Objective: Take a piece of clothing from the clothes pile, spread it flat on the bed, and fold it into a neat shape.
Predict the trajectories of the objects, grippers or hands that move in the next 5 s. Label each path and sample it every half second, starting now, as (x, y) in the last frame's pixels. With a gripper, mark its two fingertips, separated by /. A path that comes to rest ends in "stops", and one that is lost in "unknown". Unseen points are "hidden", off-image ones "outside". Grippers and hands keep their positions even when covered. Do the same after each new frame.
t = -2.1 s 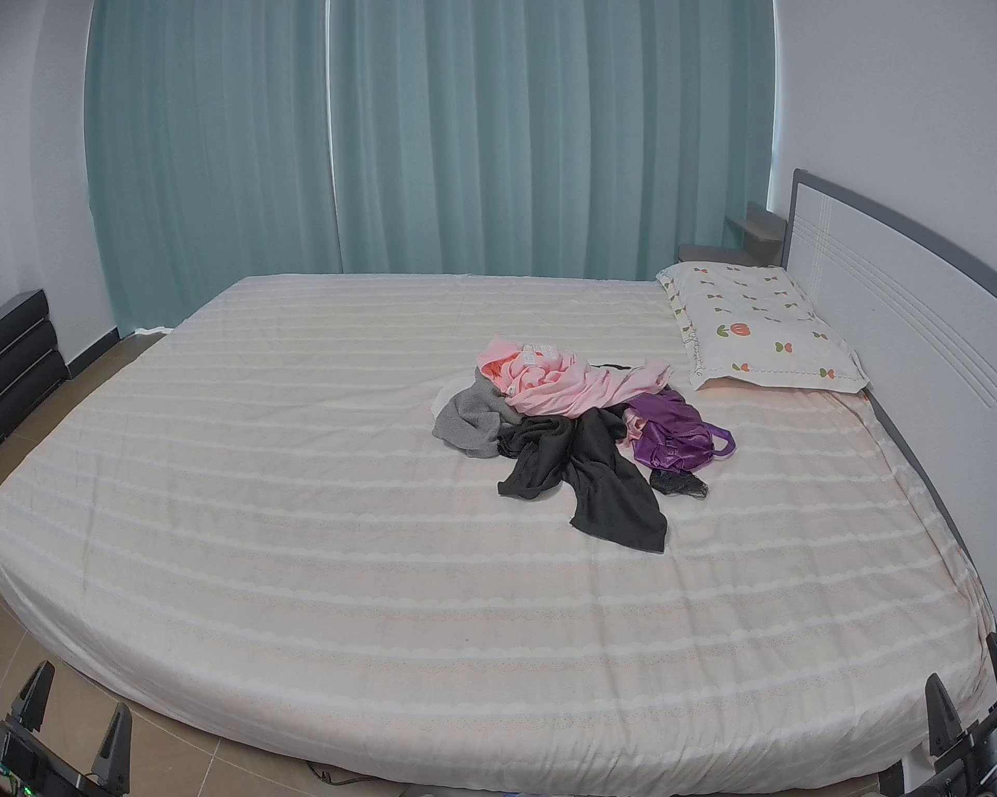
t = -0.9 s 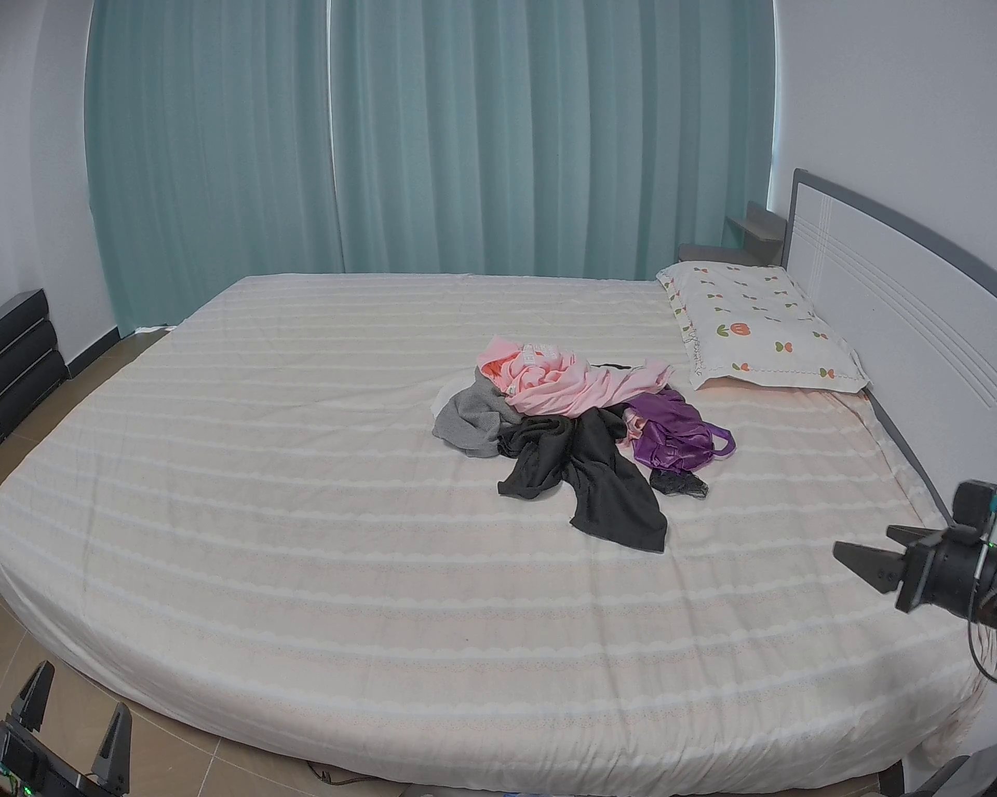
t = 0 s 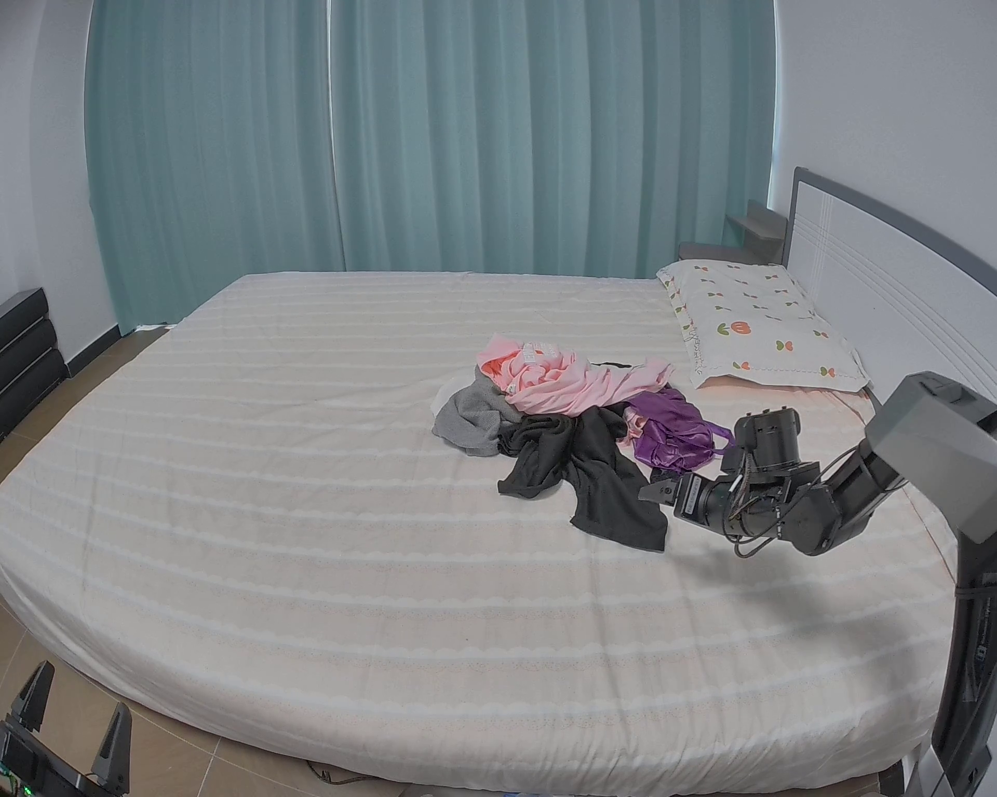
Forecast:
black T-shirt: (587, 469) (587, 469) (587, 469) (587, 469) (591, 471) (600, 477) (623, 483) (644, 488) (651, 492) (649, 496) (648, 500)
robot's left gripper: (50, 664)/(121, 704) (50, 664)/(121, 704) (50, 664)/(121, 704) (50, 664)/(121, 704) (50, 664)/(121, 704) (50, 664)/(121, 704) (50, 663)/(121, 704) (50, 663)/(120, 701) (7, 609)/(58, 640) (125, 617)/(186, 652) (244, 608)/(316, 635)
robot's right gripper: (645, 495)/(697, 517) (623, 522)/(674, 543) (610, 507)/(659, 530) (630, 511)/(634, 513) (639, 513)/(641, 514) (664, 468)/(667, 470) (692, 395)/(695, 397) (736, 364)/(738, 367) (739, 365)/(741, 368) (736, 375)/(738, 377) (734, 376)/(736, 379)

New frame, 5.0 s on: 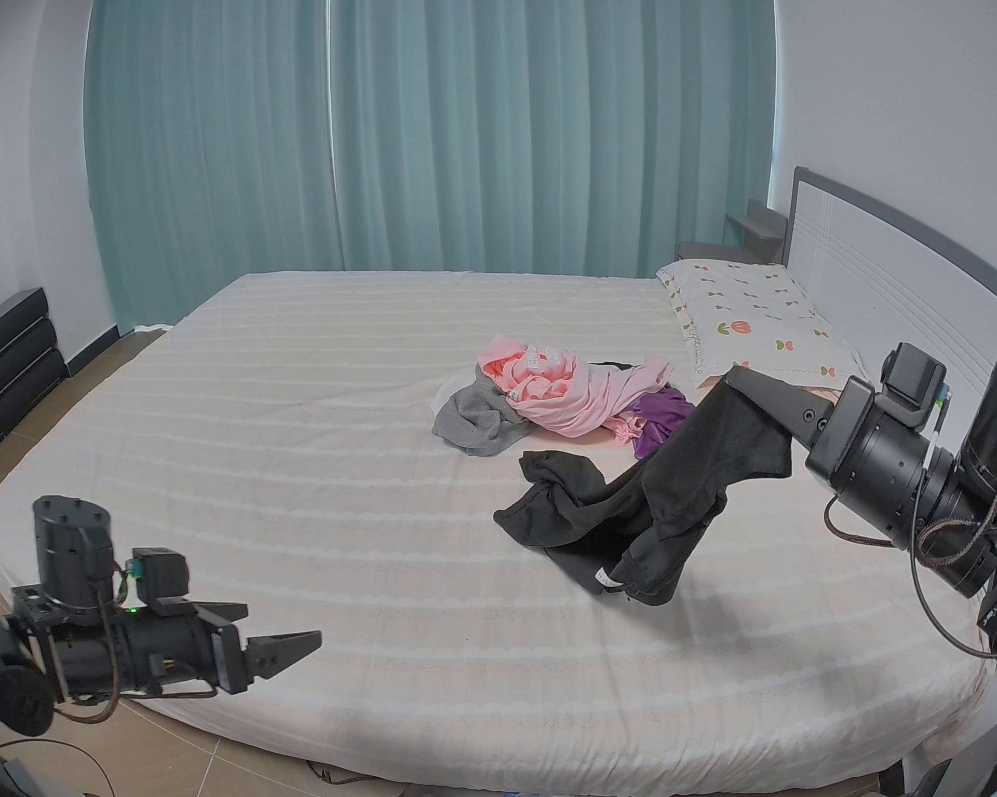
black T-shirt: (648, 500) (649, 494) (655, 508) (660, 524) (657, 533) (634, 511) (589, 425) (556, 537) (562, 554) (561, 545) (564, 543)
robot's left gripper: (244, 608)/(316, 635) (371, 587)/(450, 604) (450, 565)/(524, 578) (482, 553)/(552, 564) (498, 540)/(504, 541) (441, 470)/(445, 469) (350, 345)/(354, 342) (334, 458)/(339, 455) (343, 497)/(348, 494) (346, 509)/(350, 506) (348, 509)/(353, 506)
robot's right gripper: (734, 376)/(736, 379) (729, 372)/(731, 374) (727, 357)/(730, 359) (727, 347)/(729, 350) (733, 358)/(735, 360) (740, 347)/(743, 350) (766, 180)/(768, 184) (723, 384)/(726, 386) (709, 430)/(712, 432) (720, 433)/(723, 435) (723, 433)/(726, 435)

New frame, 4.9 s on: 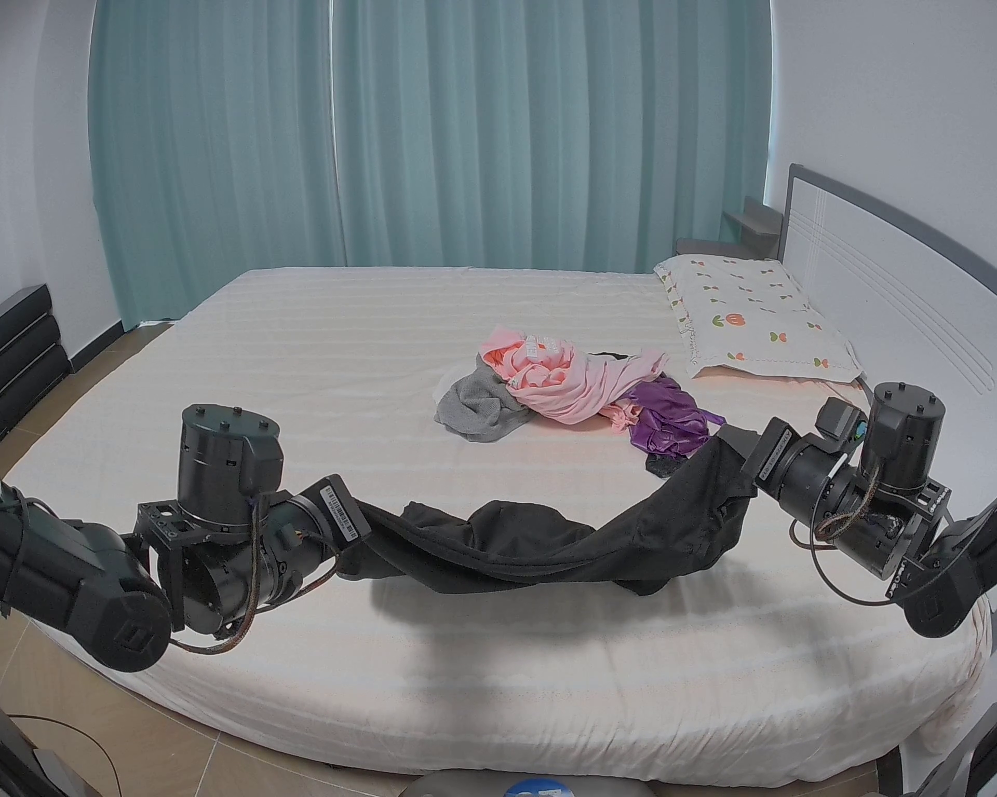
black T-shirt: (562, 543) (570, 542) (601, 540) (615, 548) (618, 550) (618, 552) (618, 561) (617, 576) (609, 534) (601, 486) (593, 514)
robot's left gripper: (349, 508)/(353, 505) (348, 502)/(352, 499) (347, 491)/(351, 488) (345, 486)/(350, 483) (341, 487)/(345, 484) (340, 489)/(344, 486) (337, 498)/(342, 494) (330, 527)/(335, 524) (306, 476)/(311, 473) (310, 356)/(314, 351) (370, 354)/(374, 350)
robot's right gripper: (723, 433)/(726, 435) (723, 425)/(726, 427) (723, 406)/(725, 408) (722, 398)/(725, 401) (722, 398)/(725, 400) (719, 398)/(722, 400) (727, 412)/(730, 414) (767, 436)/(770, 439) (846, 368)/(847, 372) (866, 280)/(868, 284) (783, 295)/(785, 299)

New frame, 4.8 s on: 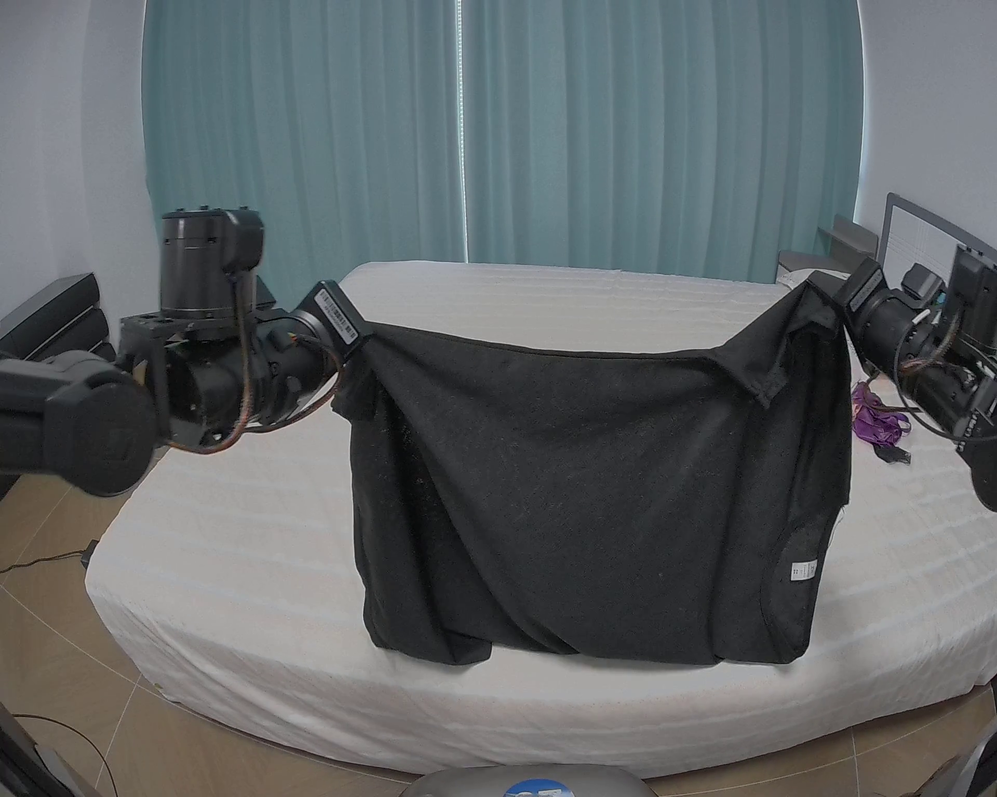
black T-shirt: (597, 495) (587, 542) (587, 574) (583, 588) stops
robot's left gripper: (355, 338)/(359, 334) (382, 396)/(386, 393) (406, 448)/(410, 445) (391, 475)/(438, 429) (364, 504)/(410, 461) (348, 540)/(397, 491) (324, 530)/(369, 465) (301, 542)/(346, 473) (289, 553)/(335, 484) (285, 554)/(331, 485) (298, 579)/(349, 512)
robot's right gripper: (811, 281)/(813, 285) (744, 333)/(746, 336) (713, 393)/(718, 398) (691, 399)/(725, 442) (693, 436)/(726, 478) (683, 466)/(718, 508) (657, 465)/(694, 506) (636, 459)/(674, 499) (633, 409)/(665, 447) (653, 395)/(686, 434) (664, 449)/(699, 490)

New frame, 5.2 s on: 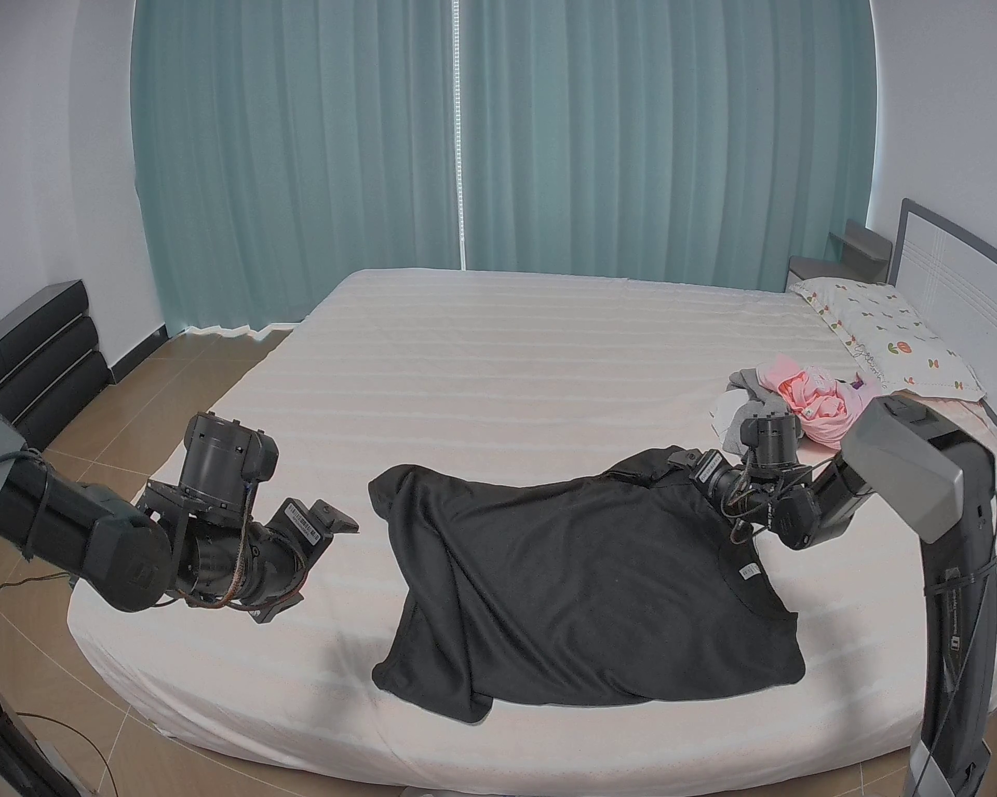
black T-shirt: (587, 585) (584, 571) (581, 557) (562, 559) (557, 553) (551, 547) (546, 542) (542, 543) (537, 544) stops
robot's left gripper: (300, 593)/(353, 527) (301, 618)/(359, 556) (305, 659)/(364, 601) (311, 664)/(370, 609) (313, 672)/(372, 619) (325, 652)/(382, 601) (339, 623)/(390, 579) (348, 617)/(351, 615) (286, 627)/(290, 626) (258, 614)/(261, 612) (268, 617)/(271, 615)
robot's right gripper: (673, 461)/(709, 503) (708, 530)/(745, 573) (723, 562)/(759, 602) (721, 573)/(757, 611) (719, 580)/(755, 618) (716, 583)/(753, 620) (715, 582)/(752, 619) (716, 579)/(752, 617) (720, 584)/(758, 620) (722, 603)/(768, 631) (739, 615)/(743, 618)

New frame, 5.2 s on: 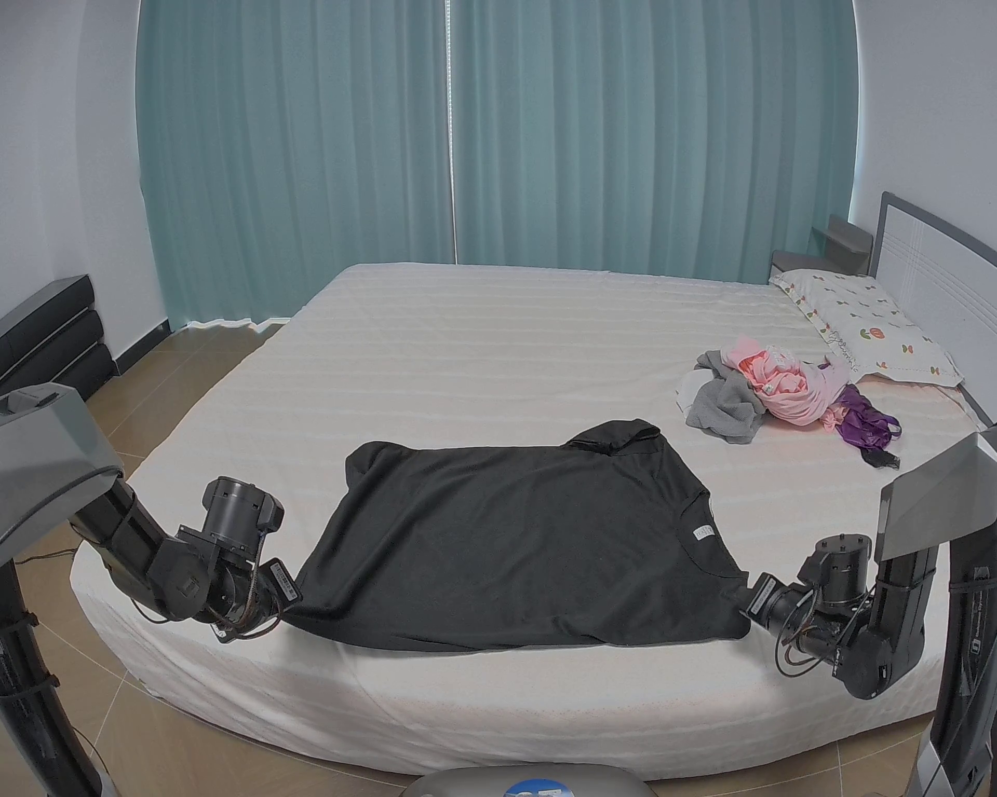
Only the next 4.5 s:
black T-shirt: (530, 545) (530, 545) (530, 545) (530, 545) (526, 541) (520, 526) (519, 517) stops
robot's left gripper: (269, 605)/(273, 603) (276, 587)/(279, 584) (277, 590)/(280, 588) (277, 591)/(281, 589) (278, 581)/(281, 579) (277, 550)/(280, 547) (278, 519)/(281, 516) (281, 534)/(284, 531) stops
robot's right gripper: (740, 593)/(742, 594) (729, 532)/(731, 534) (715, 570)/(757, 601) (710, 603)/(750, 628) (728, 571)/(730, 572) (716, 503)/(718, 505) (702, 481)/(707, 486) (688, 480)/(727, 517) (676, 536)/(716, 571) (691, 559)/(693, 560)

